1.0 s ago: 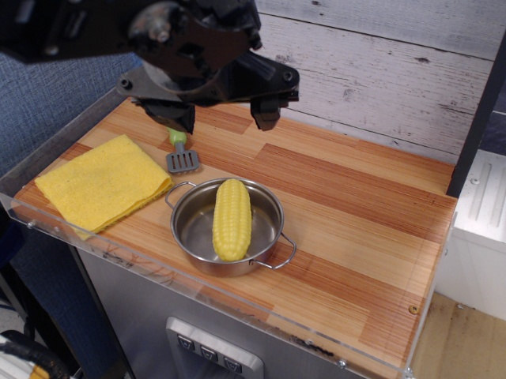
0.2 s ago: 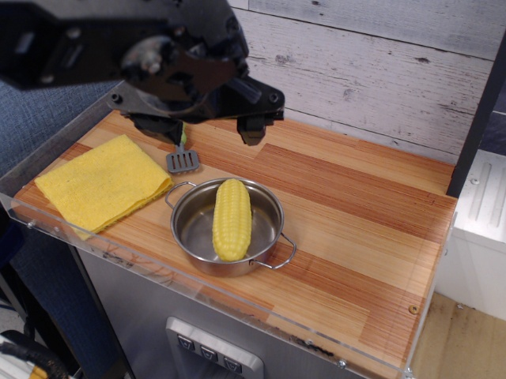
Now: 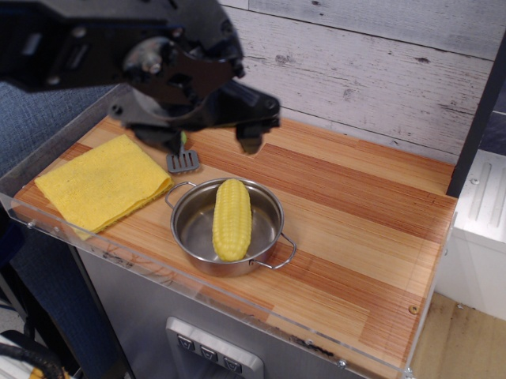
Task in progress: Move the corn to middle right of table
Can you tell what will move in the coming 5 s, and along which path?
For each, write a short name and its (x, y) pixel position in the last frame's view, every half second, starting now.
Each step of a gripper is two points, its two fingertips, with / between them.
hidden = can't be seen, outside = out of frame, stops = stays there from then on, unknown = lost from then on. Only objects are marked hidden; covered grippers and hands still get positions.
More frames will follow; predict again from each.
yellow corn cob: (232, 220) (232, 220) (232, 220) (223, 220) (219, 220) (231, 173) (251, 104) (360, 103) (465, 103) (392, 150) (366, 182)
black robot gripper: (174, 154)/(251, 152) (181, 197)/(251, 185) (189, 227)/(253, 213) (195, 232)/(249, 224) (195, 235)/(244, 227) (206, 183)/(258, 177) (224, 111)/(278, 106) (331, 105)/(388, 105) (433, 98)/(492, 108) (366, 149)/(419, 157) (340, 181)/(391, 191)

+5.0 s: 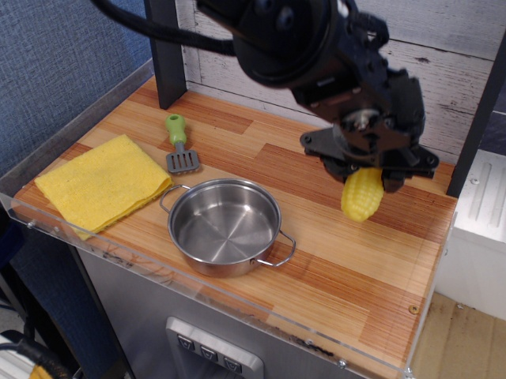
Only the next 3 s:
yellow corn cob: (366, 182) (366, 203) (369, 205) (374, 208) stops
black robot gripper: (340, 181)/(391, 191) (338, 202)/(390, 213) (342, 207)/(392, 218) (337, 208)/(399, 220) (333, 172)/(403, 186) (313, 119)/(390, 135) (297, 84)/(377, 98)

